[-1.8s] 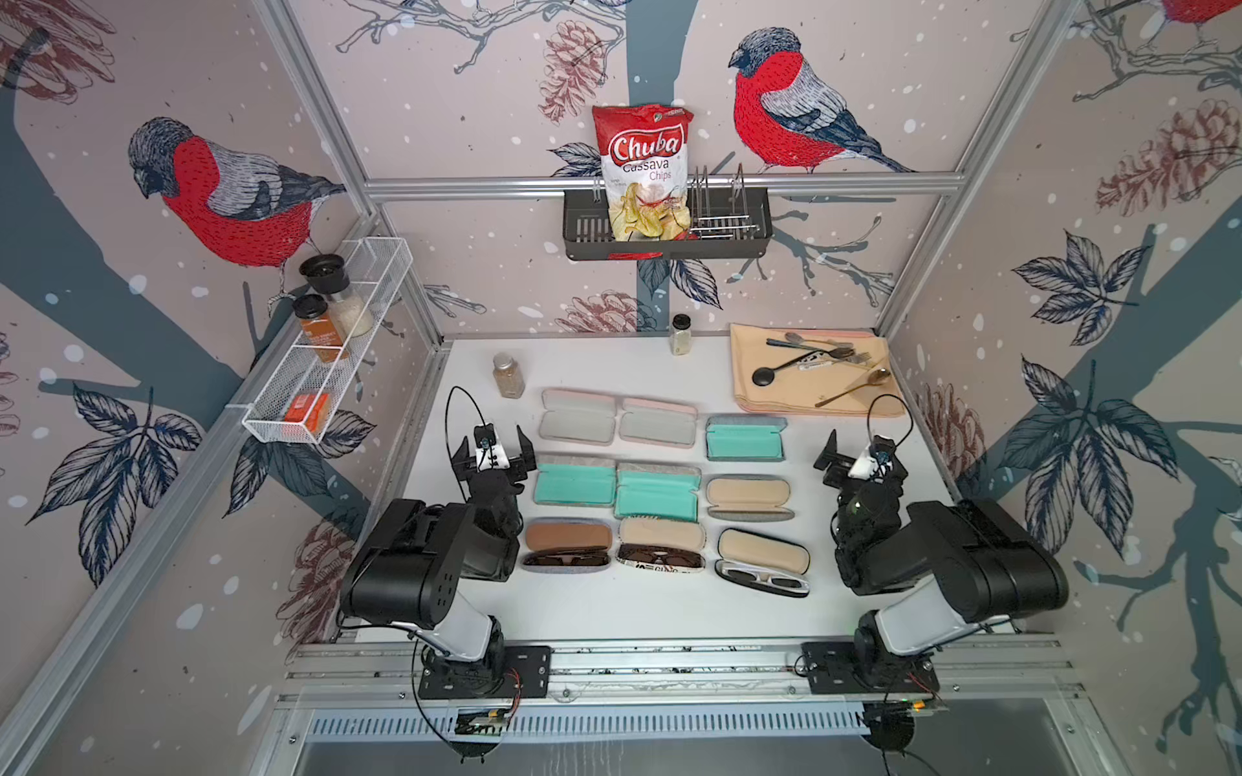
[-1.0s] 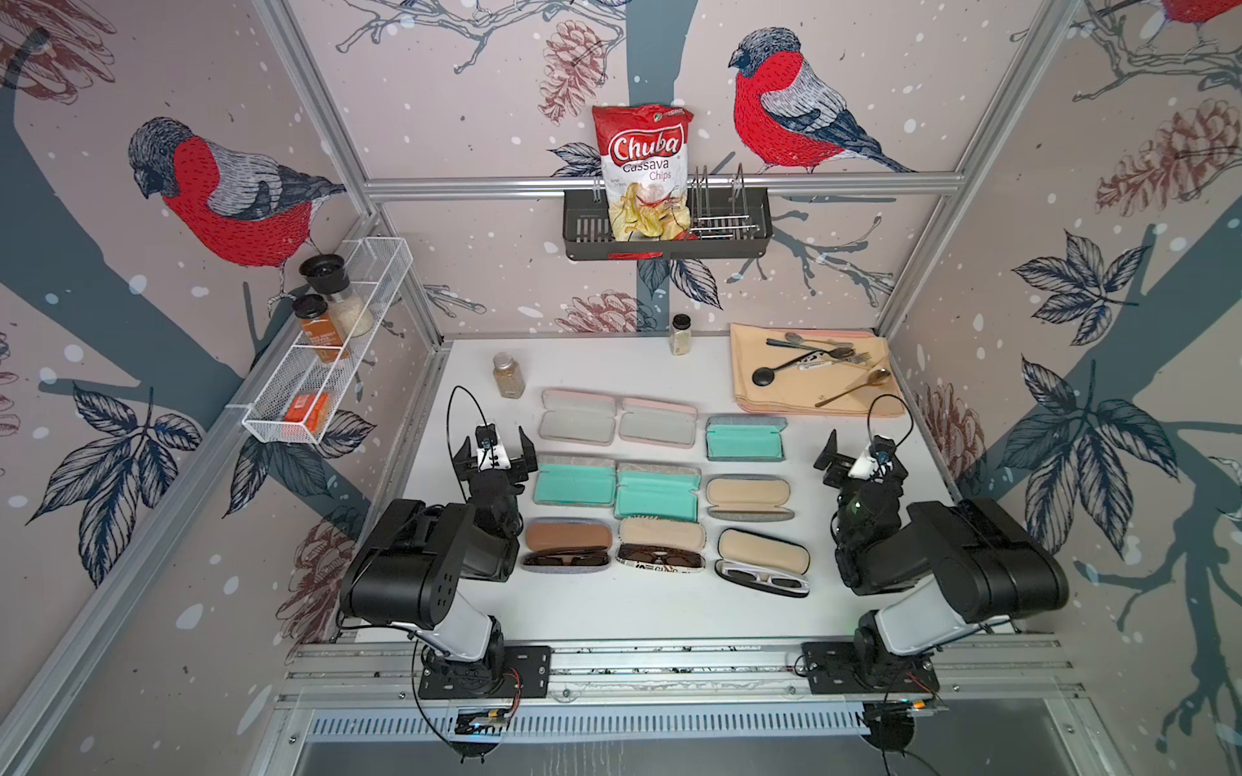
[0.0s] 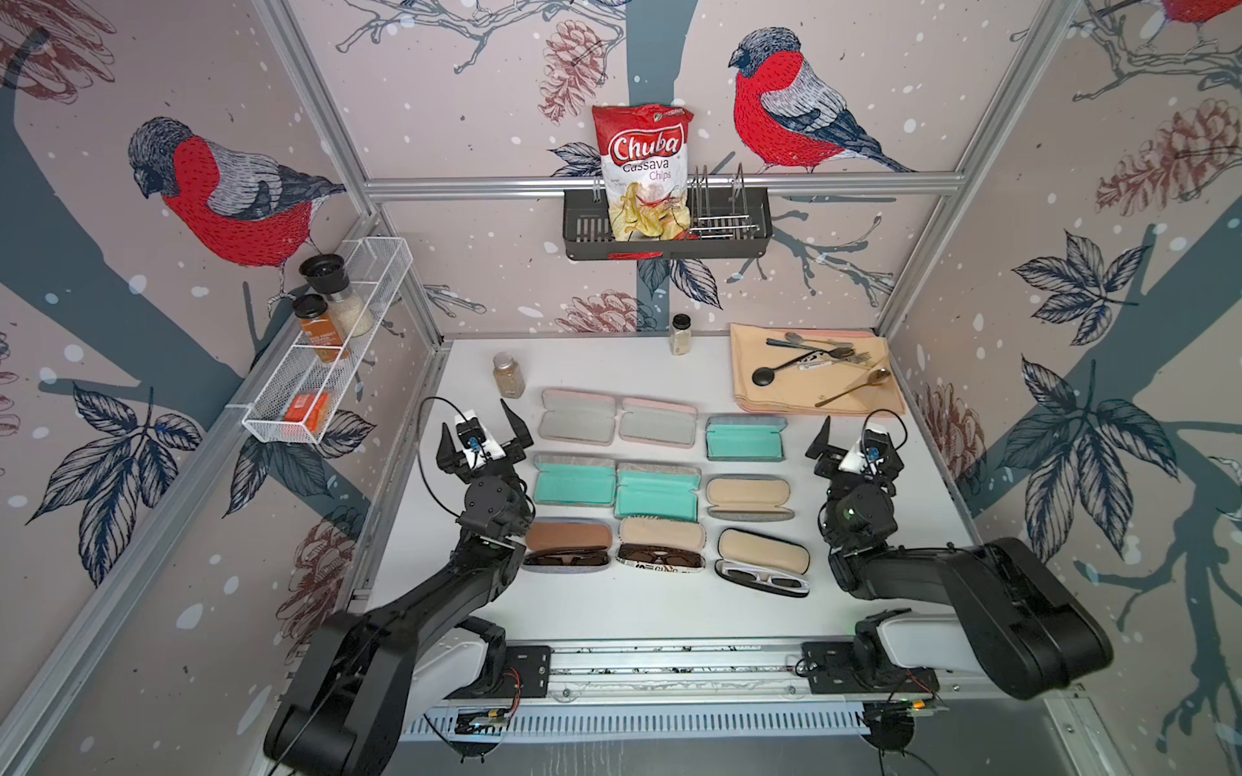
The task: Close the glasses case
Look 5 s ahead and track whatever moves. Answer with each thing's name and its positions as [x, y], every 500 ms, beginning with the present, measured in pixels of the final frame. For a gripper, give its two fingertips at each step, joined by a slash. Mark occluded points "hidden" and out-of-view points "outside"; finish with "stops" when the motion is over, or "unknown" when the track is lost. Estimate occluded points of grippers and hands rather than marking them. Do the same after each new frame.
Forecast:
robot's left gripper: [448, 424]/[502, 403] [439, 440]/[483, 411] [468, 441]/[508, 418] [495, 437]/[536, 415] [495, 440]/[536, 418] [473, 451]/[512, 421] [468, 491]/[501, 454] [470, 498]/[504, 460] [475, 497]/[509, 460] [480, 499]/[513, 462] [492, 471]/[527, 439]
robot's right gripper: [830, 420]/[884, 435] [872, 388]/[922, 423] [801, 370]/[857, 389] [732, 384]/[790, 384] [672, 373]/[724, 363] [626, 406]/[670, 385] [608, 493]/[641, 463] [614, 494]/[646, 465] [594, 465]/[624, 439] [593, 443]/[620, 421] [603, 398]/[630, 378]

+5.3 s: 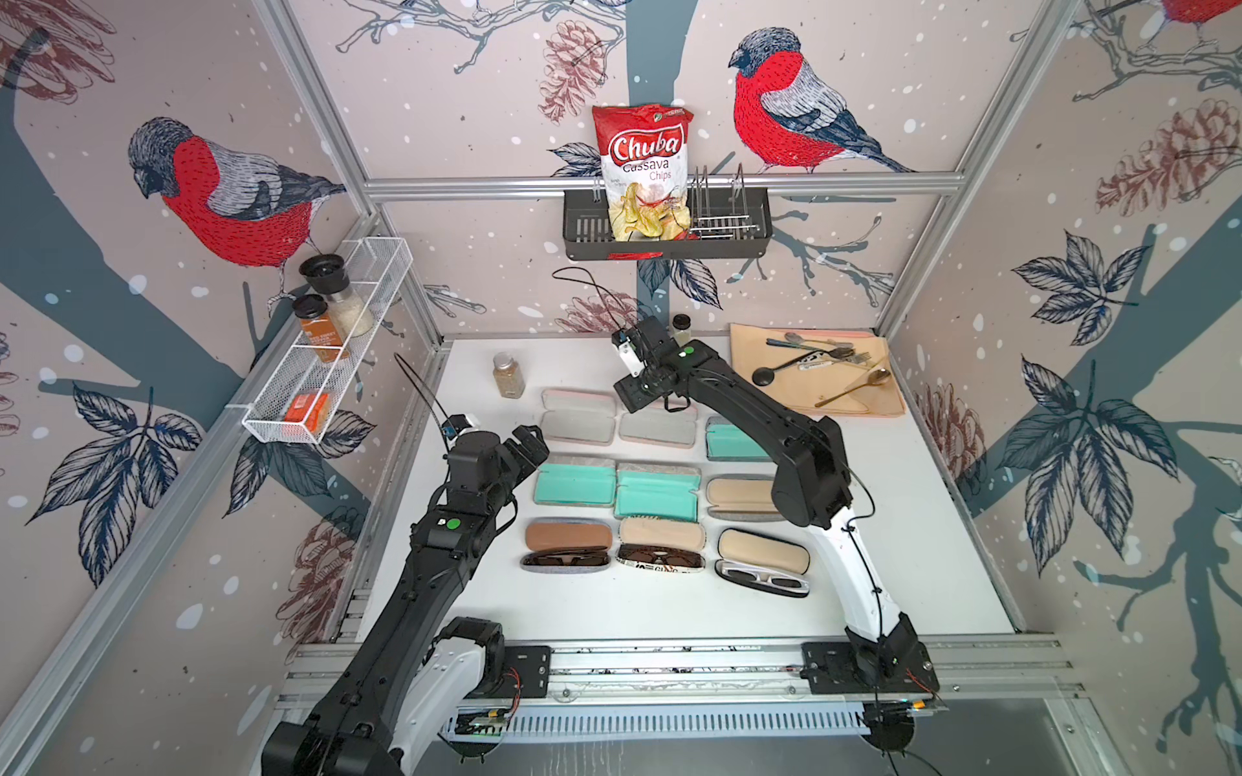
robot's left gripper: [504, 460]/[537, 430] [545, 436]/[581, 414] [552, 435]/[588, 415] [553, 438]/[588, 417] [553, 439]/[588, 418] [553, 440]/[588, 418] [558, 440]/[592, 419] [602, 422]/[637, 407] [633, 411]/[669, 400] [716, 400]/[717, 400] [730, 429]/[731, 429]
robot's right gripper: [621, 397]/[647, 380] [702, 406]/[736, 390] [729, 416]/[762, 397] [732, 431]/[762, 411] [729, 433]/[759, 413] [739, 433]/[758, 421] [764, 428]/[773, 422] [774, 425]/[784, 422] [760, 426]/[770, 422] [766, 414]/[771, 413] [768, 419]/[768, 419]

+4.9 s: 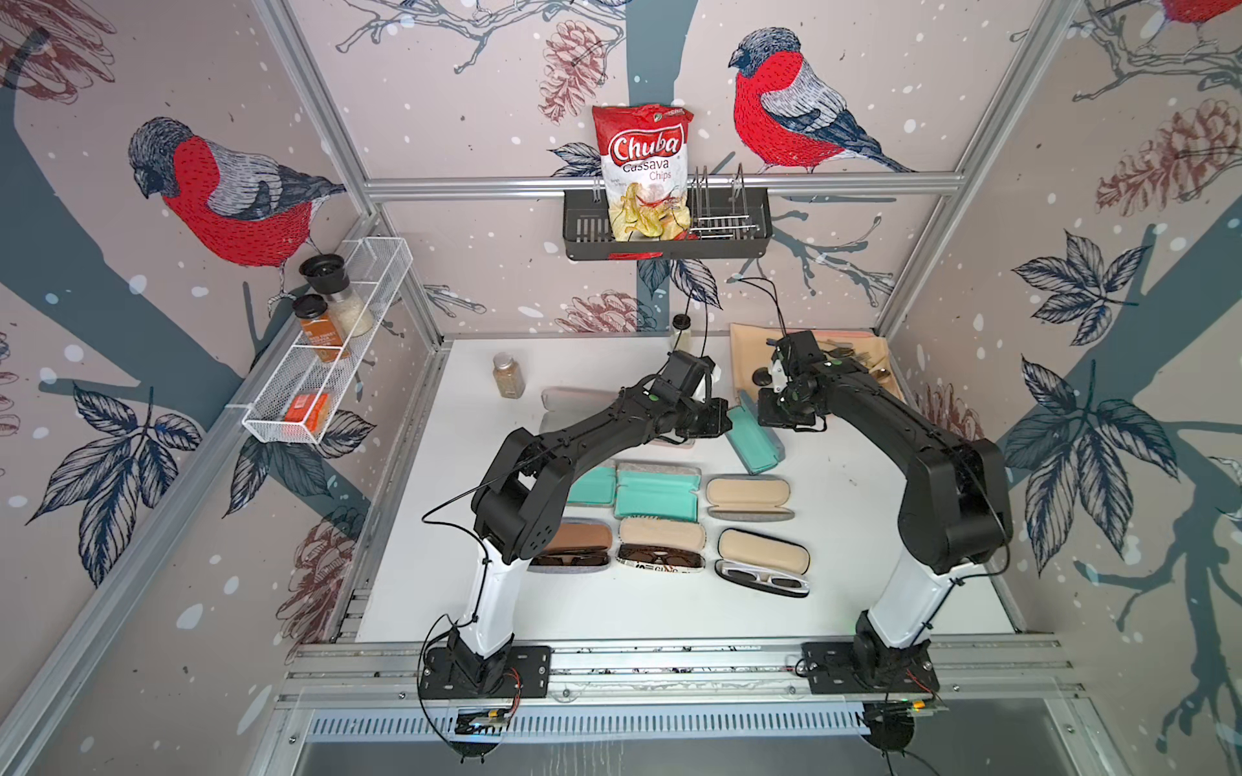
robot's right gripper: [766, 420]/[767, 420] [773, 419]/[774, 419] [770, 424]/[771, 424] [769, 424]/[770, 425] [768, 424]/[769, 424] [766, 429]/[767, 429] [761, 429]/[763, 430] [751, 434]/[753, 434] [749, 436]/[751, 436] [750, 437]/[751, 438] [715, 406]/[742, 406]

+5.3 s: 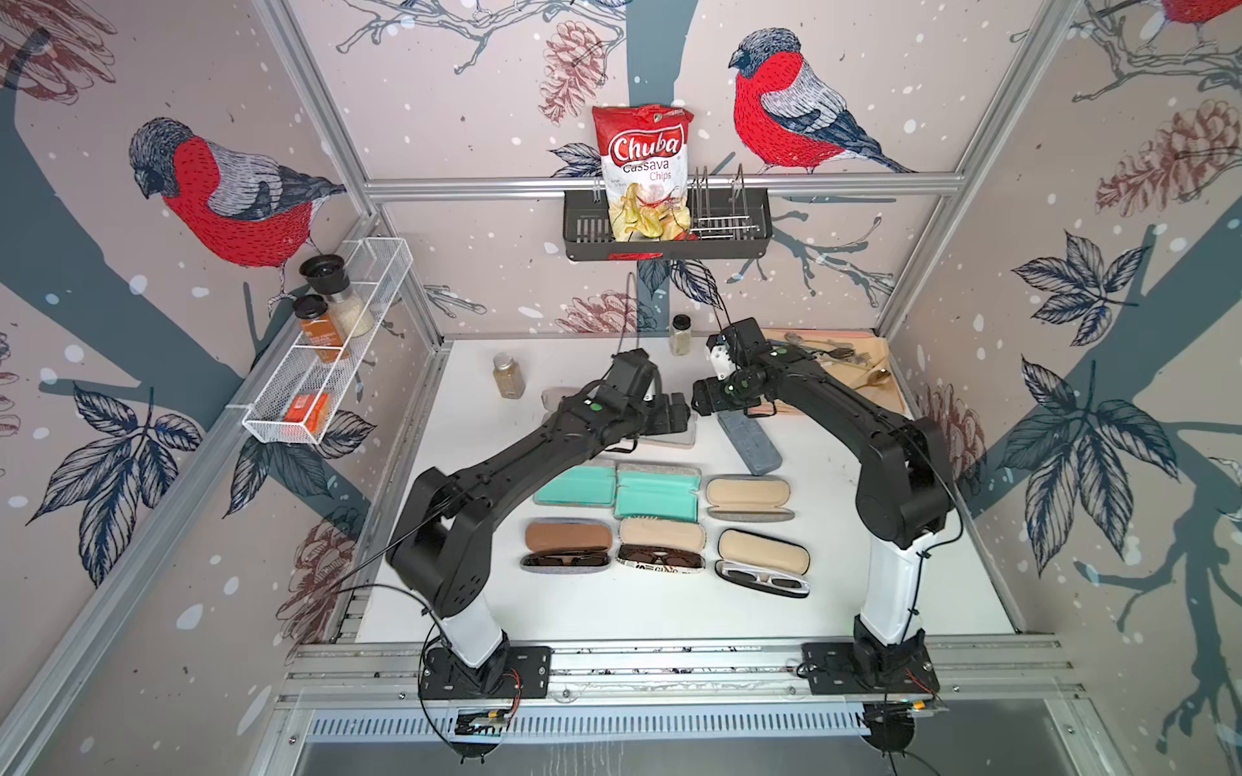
pink glasses case with grey lining: [658, 421] [658, 421] [658, 421] [661, 419] [670, 411] [678, 403] [691, 404] stops
robot's left gripper: [649, 417]/[690, 413] [592, 419]/[635, 407] [587, 427]/[628, 414] [590, 430]/[629, 415] [592, 434]/[631, 419] [598, 435]/[636, 420] [613, 425]/[649, 411] [617, 429]/[653, 415] [619, 429]/[655, 415] [622, 429]/[658, 415] [634, 414]/[670, 400]
robot's right gripper: [694, 405]/[727, 399] [668, 414]/[700, 400] [666, 420]/[694, 406] [669, 422]/[684, 414] [681, 420]/[686, 418] [698, 410]/[703, 408] [715, 410]/[720, 408] [715, 417]/[722, 414] [708, 420]/[718, 416] [702, 420]/[716, 414] [702, 410]/[719, 403]

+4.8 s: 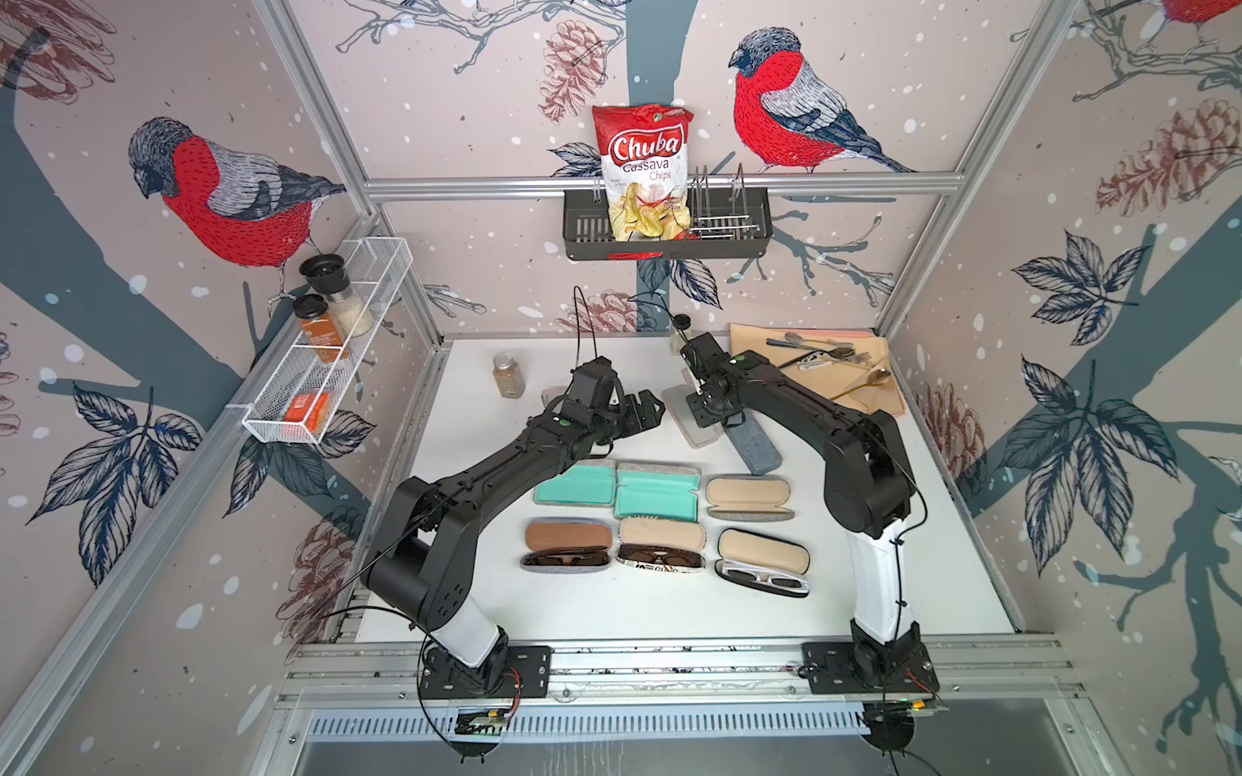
robot's left gripper: [627, 421]/[663, 407] [648, 404]/[683, 391] [663, 410]/[686, 402] [671, 414]/[672, 414] [669, 419]/[670, 419] stops

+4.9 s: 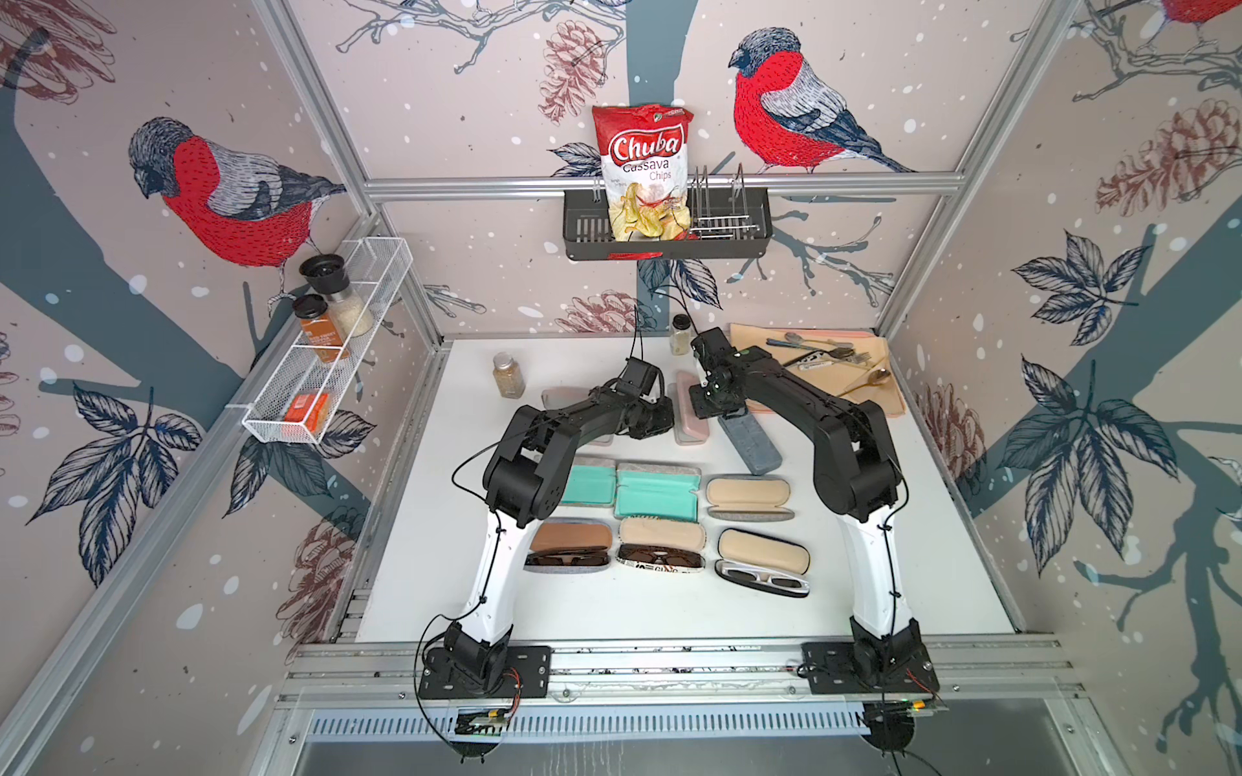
robot's left gripper: [673, 425]/[674, 425] [674, 425]/[675, 424] [672, 415]/[681, 412] [658, 409]/[683, 402] [621, 406]/[660, 394] [572, 420]/[611, 402] [553, 434]/[592, 414] [547, 447]/[585, 425] stops
robot's right gripper: [697, 412]/[714, 409] [692, 417]/[710, 414] [695, 413]/[715, 409] [697, 402]/[721, 398] [669, 400]/[704, 389] [635, 399]/[668, 384] [621, 408]/[651, 392] [610, 412]/[638, 397] [602, 412]/[628, 398] [600, 406]/[619, 396] [599, 405]/[614, 397]

